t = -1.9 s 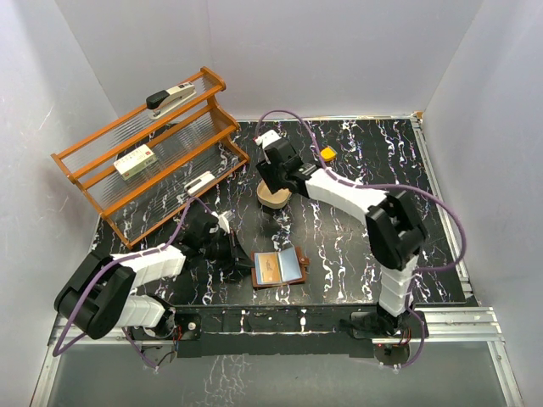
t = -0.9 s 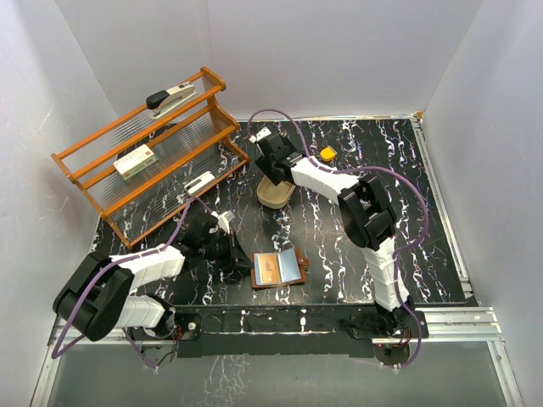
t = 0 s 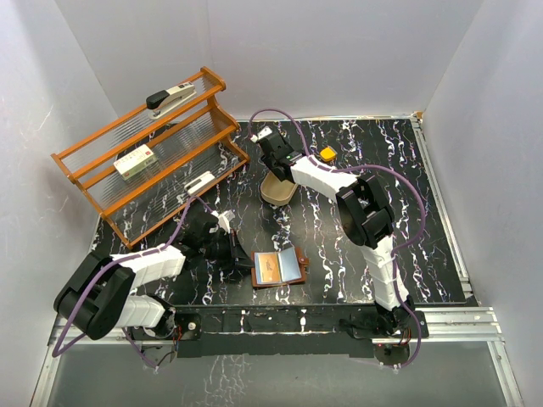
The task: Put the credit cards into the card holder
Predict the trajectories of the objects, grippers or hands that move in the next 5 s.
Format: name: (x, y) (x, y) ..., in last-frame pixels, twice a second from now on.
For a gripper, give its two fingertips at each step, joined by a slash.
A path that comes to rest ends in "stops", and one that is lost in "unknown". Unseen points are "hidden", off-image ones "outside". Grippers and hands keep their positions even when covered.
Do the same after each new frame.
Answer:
orange credit card: hidden hidden hidden hidden (293, 186) (284, 211) (274, 230) (271, 231) (270, 232) (268, 234) (265, 240)
robot's left gripper: (253, 264)/(254, 264) (253, 264)/(254, 264) (253, 265)/(254, 264) (251, 266)/(252, 266) (248, 260)/(254, 258) (249, 248)/(259, 243) (258, 237)/(265, 231) (263, 233)/(263, 233) (262, 234)/(262, 233) (262, 232)/(262, 232) (258, 238)/(258, 238)
robot's right gripper: (288, 170)/(297, 162) (289, 168)/(295, 163) (290, 166)/(294, 163) (292, 162)/(293, 160) (295, 170)/(297, 169) (285, 213)/(287, 213) (276, 230)/(277, 230) (275, 230)/(276, 230) (275, 232)/(276, 232) (274, 233)/(275, 233) (282, 237)/(291, 238)

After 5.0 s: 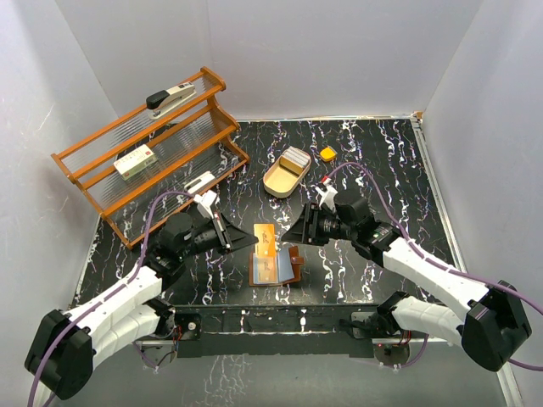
orange credit card: (265, 240) (263, 251) (264, 259) (268, 264) (271, 267) (273, 268) (275, 267) (278, 267) (278, 266) stops
robot's left gripper: (257, 239)/(258, 238) (254, 252)/(255, 252) (258, 257)/(258, 256) (263, 262)/(264, 261) (265, 265)/(266, 264) (266, 267)/(267, 266) (269, 263)/(269, 263) (273, 264)/(273, 263) (270, 262)/(277, 258) (270, 259)/(279, 256) (276, 263)/(286, 261)
robot's right gripper: (282, 237)/(291, 238) (283, 245)/(288, 245) (283, 253)/(288, 253) (289, 254)/(293, 254) (294, 258)/(298, 257) (296, 260)/(300, 259) (296, 260)/(300, 259) (296, 260)/(300, 260) (294, 254)/(302, 253) (295, 261)/(302, 260) (296, 263)/(302, 263)

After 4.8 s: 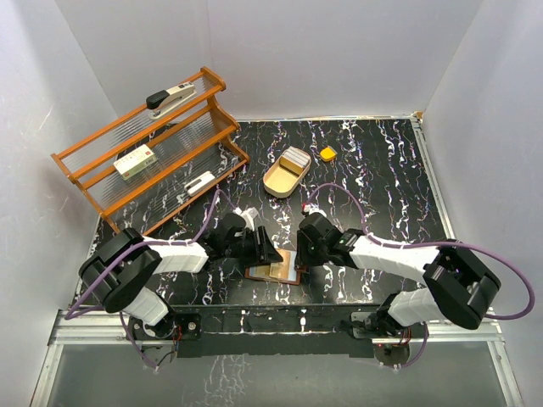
robot's left gripper: (273, 262)/(282, 259) (281, 263)/(290, 261) (275, 261)/(287, 258) (253, 248)/(265, 244) (236, 252)/(247, 247) (239, 265)/(240, 264) (239, 268)/(245, 263) (242, 263)/(250, 257) (247, 261)/(253, 258) (252, 258)/(253, 257) (250, 255)/(251, 254)
robot's right gripper: (296, 262)/(301, 262) (297, 263)/(302, 263) (299, 260)/(305, 259) (285, 253)/(293, 252) (270, 260)/(278, 259) (261, 257)/(267, 257) (266, 261)/(269, 260) (267, 261)/(269, 261) (267, 261)/(269, 261) (267, 261)/(269, 261) (268, 257)/(273, 256)

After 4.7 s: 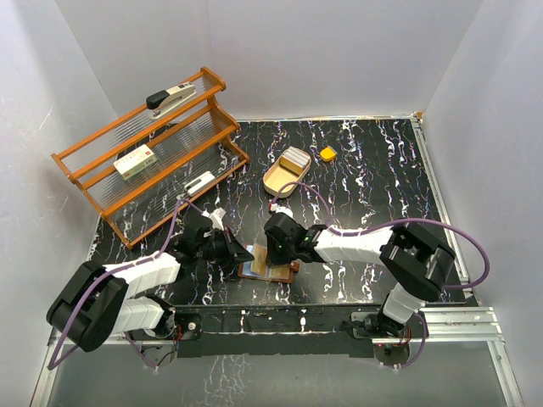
robot's left gripper: (252, 257)/(253, 256) (248, 252)/(249, 252) (250, 250)/(256, 248) (262, 253)/(268, 250) (259, 255)/(267, 251) (234, 255)/(248, 250) (236, 260)/(249, 256) (242, 262)/(254, 259) stops
robot's right gripper: (266, 261)/(269, 261) (271, 253)/(278, 252) (278, 250)/(286, 249) (289, 237)/(299, 236) (290, 231)/(302, 229) (290, 196)/(304, 191) (291, 171)/(307, 162) (287, 167)/(302, 156) (292, 164)/(302, 157) (294, 160)/(299, 156) (295, 159)/(296, 157)

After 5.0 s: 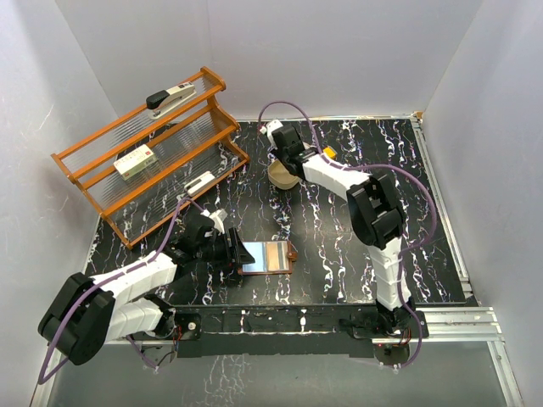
orange credit card with black stripe: hidden hidden (296, 185) (285, 214) (276, 237) (275, 243) (275, 251) (274, 254) (271, 253) stops
robot's left gripper: (241, 263)/(253, 260) (235, 264)/(248, 260) (234, 262)/(247, 258) (238, 260)/(245, 258) (241, 262)/(242, 261) (241, 265)/(242, 264) stops
robot's right gripper: (295, 158)/(296, 157) (300, 162)/(302, 161) (299, 184)/(301, 184) (285, 224)/(287, 224) (279, 234)/(281, 234) (278, 239)/(279, 240) (277, 247)/(279, 247) (275, 251)/(277, 251) stops

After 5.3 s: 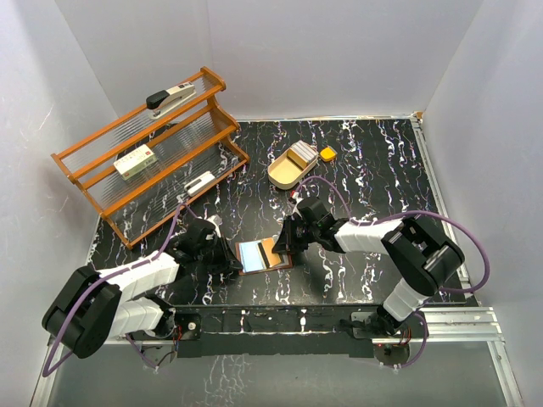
orange credit card with black stripe: (268, 253) (265, 253) (264, 253) (264, 254) (261, 255) stops
robot's left gripper: (241, 267)/(242, 266) (243, 266)/(244, 266) (237, 266)/(245, 263) (236, 262)/(247, 257) (239, 261)/(249, 257) (240, 262)/(250, 258) (240, 260)/(251, 256) (232, 247)/(255, 242) (228, 238)/(253, 238) (224, 241)/(249, 243) (223, 241)/(248, 243)
robot's right gripper: (273, 250)/(275, 250) (269, 249)/(271, 249) (267, 247)/(277, 248) (263, 248)/(275, 248) (255, 252)/(267, 252) (253, 252)/(263, 252) (260, 242)/(273, 240) (276, 184)/(294, 178) (289, 162)/(306, 155) (293, 159)/(308, 149) (299, 161)/(312, 152)

